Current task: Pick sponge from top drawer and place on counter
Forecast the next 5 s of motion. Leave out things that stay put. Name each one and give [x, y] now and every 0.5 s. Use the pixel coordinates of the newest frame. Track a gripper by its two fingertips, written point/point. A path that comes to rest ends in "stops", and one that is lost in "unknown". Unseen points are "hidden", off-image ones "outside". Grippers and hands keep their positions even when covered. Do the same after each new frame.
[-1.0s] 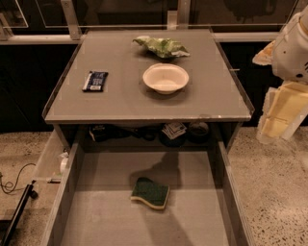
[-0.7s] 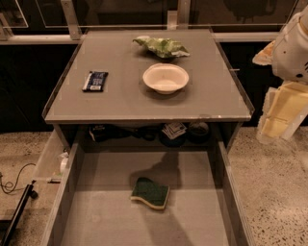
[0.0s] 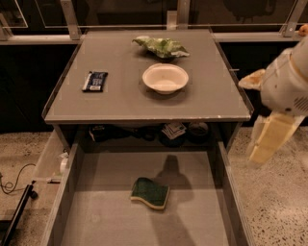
robot gripper: [239, 84]/[253, 163] [211, 119]/[221, 197] [197, 139]/[204, 213] [188, 152]/[192, 223] [179, 160]/[175, 228] [169, 165]/[161, 230] [159, 164]/[149, 225] [157, 168]/[147, 224] [156, 173]/[147, 220] [150, 181]/[145, 210] [150, 182]/[145, 207]

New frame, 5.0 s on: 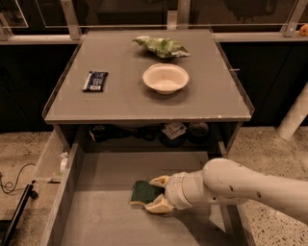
green and yellow sponge: [149, 195] [151, 192] [159, 182] [173, 162] [186, 136] [198, 113] [209, 99] [216, 93] [217, 95] [214, 98] [214, 100]
robot gripper: [150, 182]/[145, 207] [151, 180]/[147, 205] [159, 168]/[155, 194] [174, 149]/[169, 174] [188, 123]/[183, 148] [201, 101]/[195, 123] [214, 88]/[206, 107] [223, 83]/[213, 101] [222, 86]/[213, 103] [221, 88]/[211, 106] [224, 86]/[210, 112]

